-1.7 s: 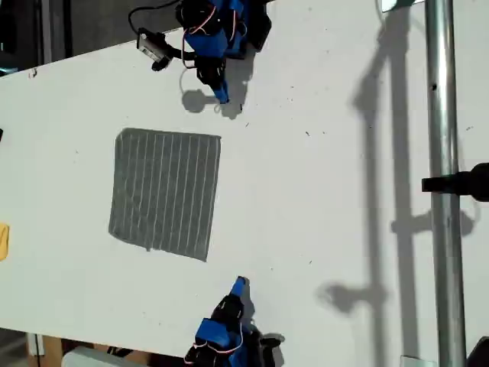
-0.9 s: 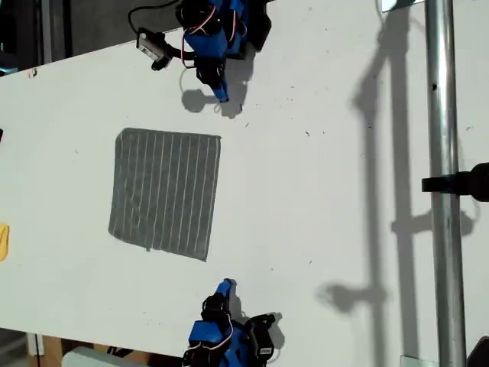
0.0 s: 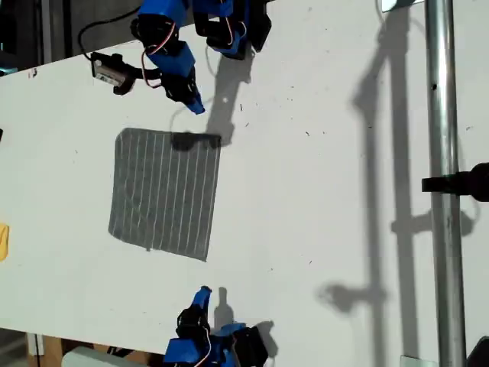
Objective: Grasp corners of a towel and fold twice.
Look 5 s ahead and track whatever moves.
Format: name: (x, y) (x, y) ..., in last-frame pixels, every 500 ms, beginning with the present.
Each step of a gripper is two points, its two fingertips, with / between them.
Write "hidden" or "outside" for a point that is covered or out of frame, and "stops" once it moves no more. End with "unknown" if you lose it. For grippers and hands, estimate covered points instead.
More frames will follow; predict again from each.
robot's left gripper: (208, 287)/(208, 287) (176, 283)/(176, 283) (165, 272)/(165, 272) (165, 272)/(165, 272) (168, 272)/(168, 272) (174, 273)/(174, 273) (175, 273)/(175, 273) (175, 273)/(175, 273) (174, 263)/(182, 249) (180, 256)/(189, 240) (195, 249)/(202, 234)
robot's right gripper: (197, 112)/(197, 111) (170, 126)/(170, 125) (169, 133)/(168, 133) (171, 129)/(159, 109) (188, 138)/(173, 120) (198, 139)/(184, 123) (204, 138)/(195, 128) (204, 141)/(204, 141) stops

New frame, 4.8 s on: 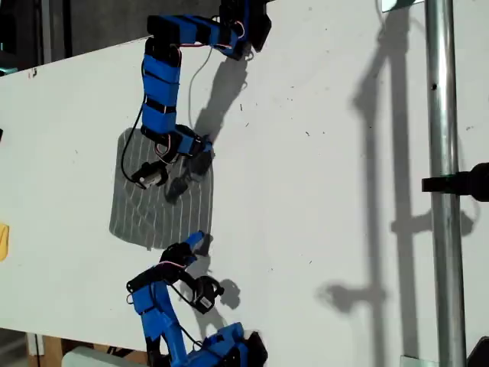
grey striped towel: (164, 192) (161, 191) (161, 191) (179, 192) (216, 195) (211, 191) (206, 188) stops
robot's left gripper: (191, 251)/(199, 234) (196, 251)/(203, 236) (194, 246)/(195, 246) (205, 248)/(206, 248) (246, 266)/(246, 266) (227, 260)/(227, 260) (177, 240)/(177, 239) (173, 236)/(173, 236) (193, 240)/(193, 240) (197, 243)/(199, 240) (184, 270)/(191, 258)
robot's right gripper: (205, 141)/(205, 141) (205, 141)/(205, 141) (206, 142)/(206, 142) (221, 143)/(221, 143) (267, 139)/(267, 139) (245, 132)/(245, 132) (193, 119)/(193, 119) (199, 126)/(199, 125) (221, 128)/(221, 128) (225, 127)/(223, 122) (218, 86)/(214, 58)

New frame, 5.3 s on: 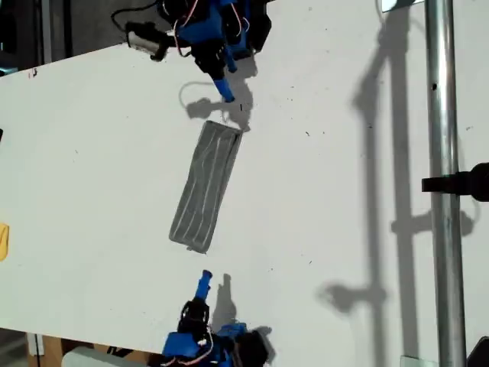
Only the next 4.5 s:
grey striped towel: (206, 187) (206, 187) (206, 187) (206, 187) (208, 183) (215, 164) (222, 145) (224, 148) (222, 160) (222, 160)
robot's left gripper: (203, 282)/(205, 274) (233, 275)/(233, 274) (233, 275)/(233, 275) (233, 276)/(233, 275) (234, 276)/(234, 276) (235, 276)/(235, 276) (235, 276)/(235, 276) (235, 276)/(235, 276) (235, 276)/(235, 276) (238, 280)/(238, 280)
robot's right gripper: (231, 77)/(234, 52) (245, 79)/(253, 49) (236, 86)/(248, 53) (226, 114)/(237, 84) (223, 128)/(231, 103) (213, 144)/(213, 143) (218, 92)/(218, 91) (223, 144)/(223, 143) (211, 174)/(211, 152) (167, 134)/(170, 125)

